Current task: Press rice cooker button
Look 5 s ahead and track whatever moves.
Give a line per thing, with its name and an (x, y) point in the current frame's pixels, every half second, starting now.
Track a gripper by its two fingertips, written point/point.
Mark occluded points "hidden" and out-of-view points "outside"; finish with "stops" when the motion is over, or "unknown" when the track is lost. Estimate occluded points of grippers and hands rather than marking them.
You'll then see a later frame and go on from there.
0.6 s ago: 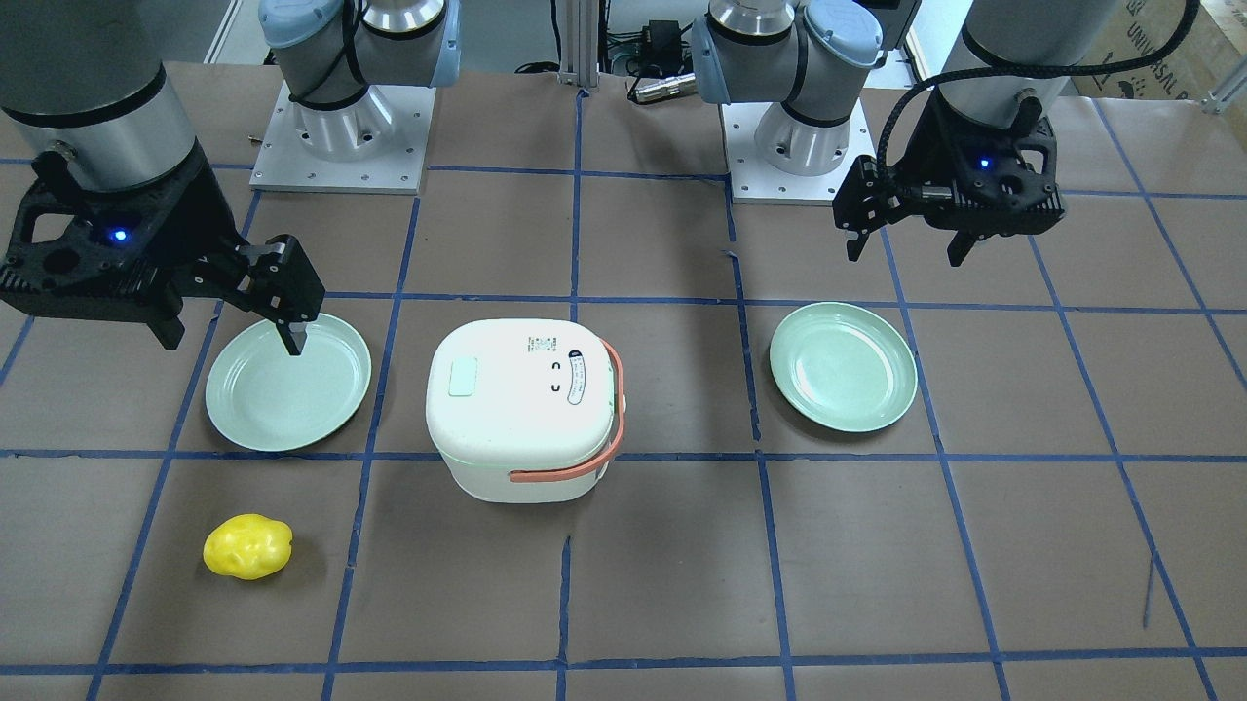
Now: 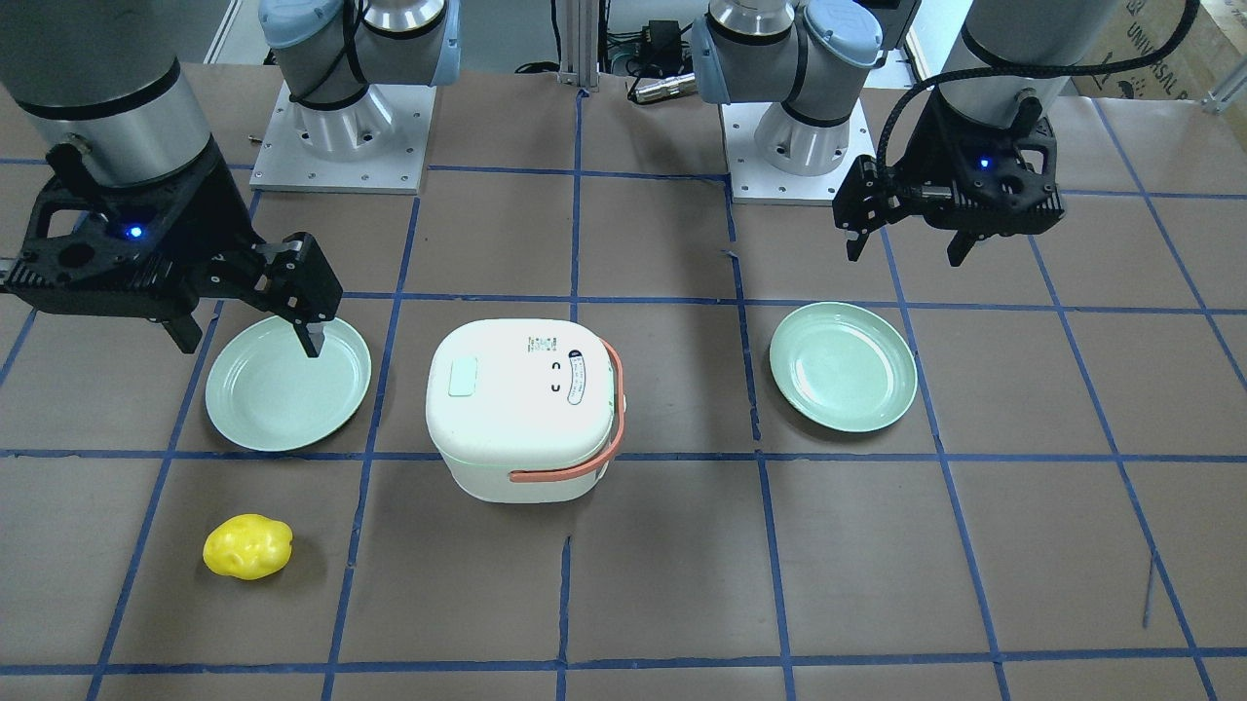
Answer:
robot's right gripper: (320, 348)/(205, 347) (365, 337)/(252, 335) (412, 328)/(304, 326) (423, 337)/(349, 332) (418, 346)/(397, 344) (436, 366)/(421, 365) (455, 367)/(441, 366) (456, 364)/(452, 364) (455, 364)/(454, 364) (457, 367)/(455, 367) (463, 374)/(461, 374)

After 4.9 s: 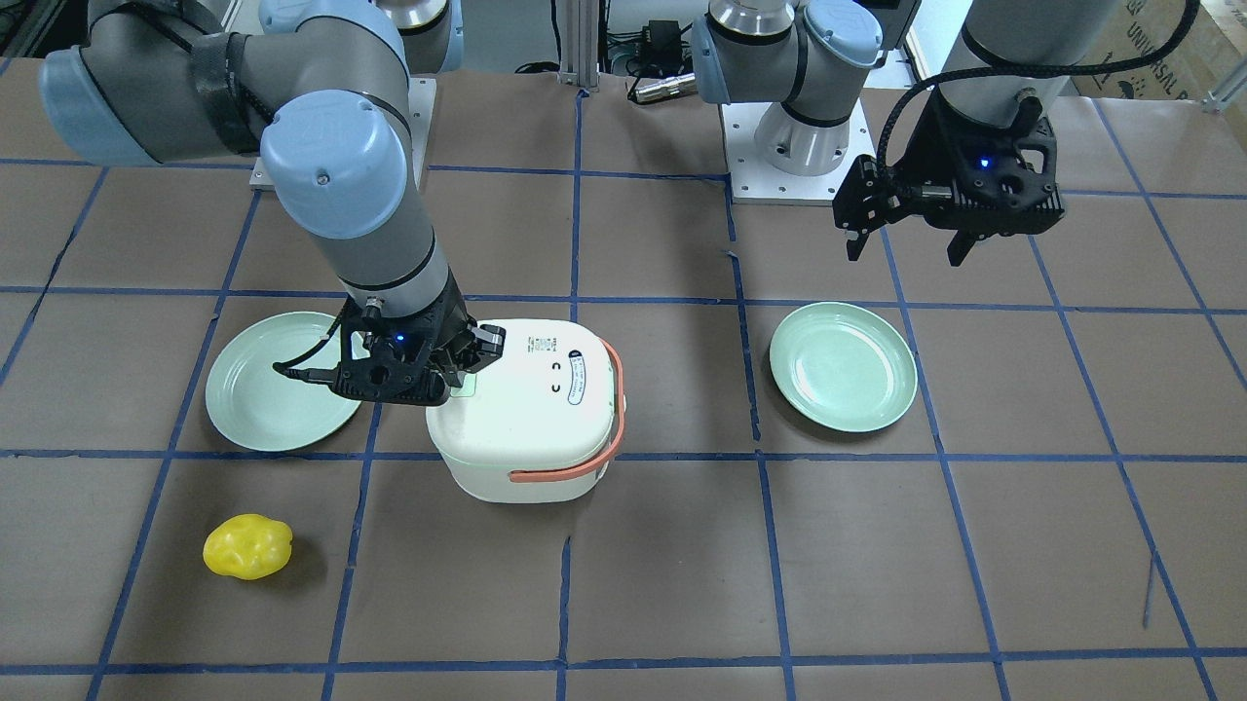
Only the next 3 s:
white rice cooker lid: (520, 388) (548, 372) (575, 356) (598, 343) stops
robot's right gripper: (460, 374)/(458, 374) (466, 374)/(465, 374) (452, 322)/(427, 321) (402, 205)/(305, 200) (400, 200)/(295, 195) (384, 231)/(281, 226) (385, 255)/(284, 251)

